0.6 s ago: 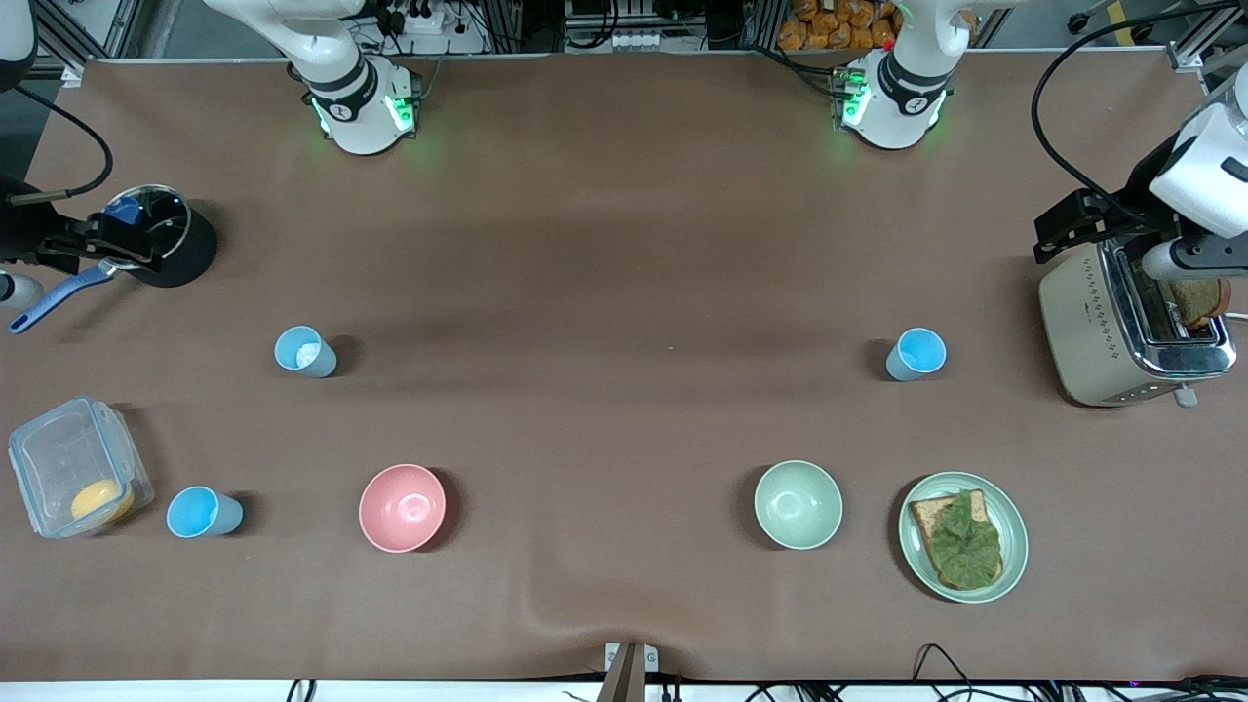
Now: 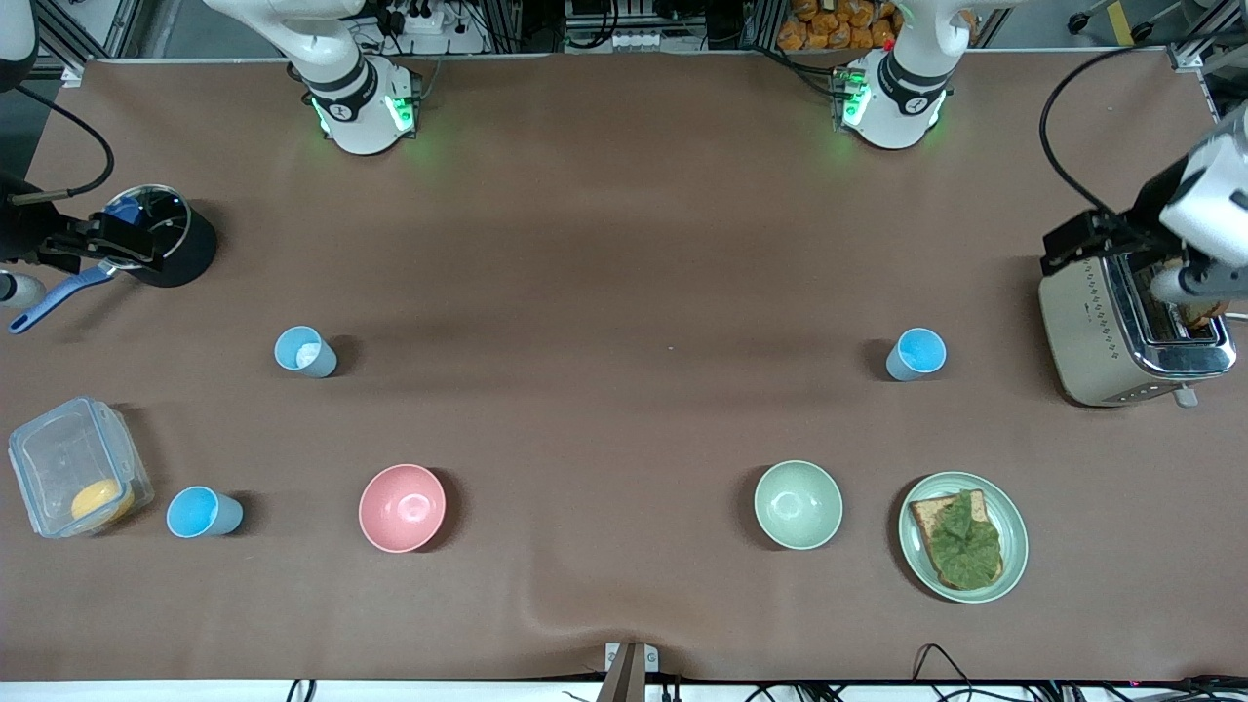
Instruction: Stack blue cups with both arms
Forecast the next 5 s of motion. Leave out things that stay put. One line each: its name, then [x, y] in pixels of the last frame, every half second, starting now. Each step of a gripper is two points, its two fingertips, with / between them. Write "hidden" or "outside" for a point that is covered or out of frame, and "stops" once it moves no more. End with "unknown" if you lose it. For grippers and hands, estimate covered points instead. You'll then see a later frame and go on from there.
pale blue cup: [304, 351] [304, 351] [304, 351] [304, 351] [304, 351] [306, 352] [308, 353] [325, 352] [358, 349] [382, 347] hidden
bright blue cup: [917, 353] [917, 353] [917, 353] [917, 353] [917, 353] [925, 359] [943, 368] [933, 368] [898, 363] [862, 358] [824, 353]
robot's left gripper: [1046, 270]/[1127, 266] [963, 348]/[1026, 344] [929, 356]/[984, 352] [918, 351]/[966, 348] [929, 348]/[940, 347] [943, 361]/[944, 361] [975, 366]/[977, 366] [965, 362]/[967, 362] [906, 351]/[908, 350] [883, 350]/[885, 349] [821, 336]/[823, 336]
robot's right gripper: [83, 267]/[159, 264] [84, 265]/[160, 262] [94, 268]/[168, 264] [180, 301]/[244, 295] [252, 339]/[307, 333] [276, 342]/[328, 336] [293, 343]/[343, 337] [313, 341]/[334, 339] [327, 349]/[328, 349] [430, 336]/[431, 336] [552, 340]/[554, 340]

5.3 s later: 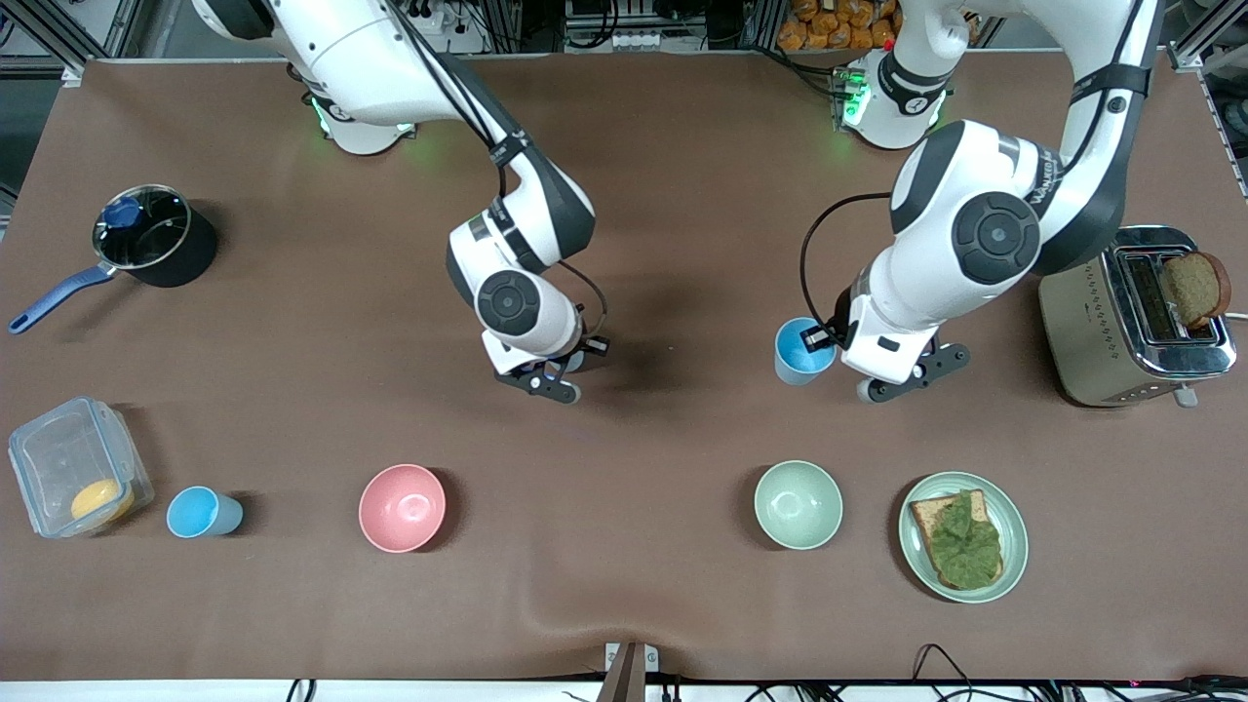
bright blue cup: [803, 351] [807, 357] [741, 343] [649, 340] [563, 337] stops
robot's left gripper: [824, 342]/[825, 341] [834, 349]/[836, 348] [764, 335]/[766, 334] [632, 333]/[634, 332] [574, 321]/[575, 320] [572, 318]/[574, 317] [585, 313]/[586, 312] [588, 337]/[621, 319] [743, 363]/[806, 337] [938, 332]/[1014, 323] [1004, 298]/[1085, 290]
robot's right gripper: [580, 342]/[581, 343] [576, 339]/[599, 347] [497, 344]/[552, 361] [342, 355]/[401, 366] [213, 329]/[276, 335] [143, 286]/[207, 295] [101, 255]/[170, 263] [88, 249]/[159, 255] [94, 250]/[167, 255] stops

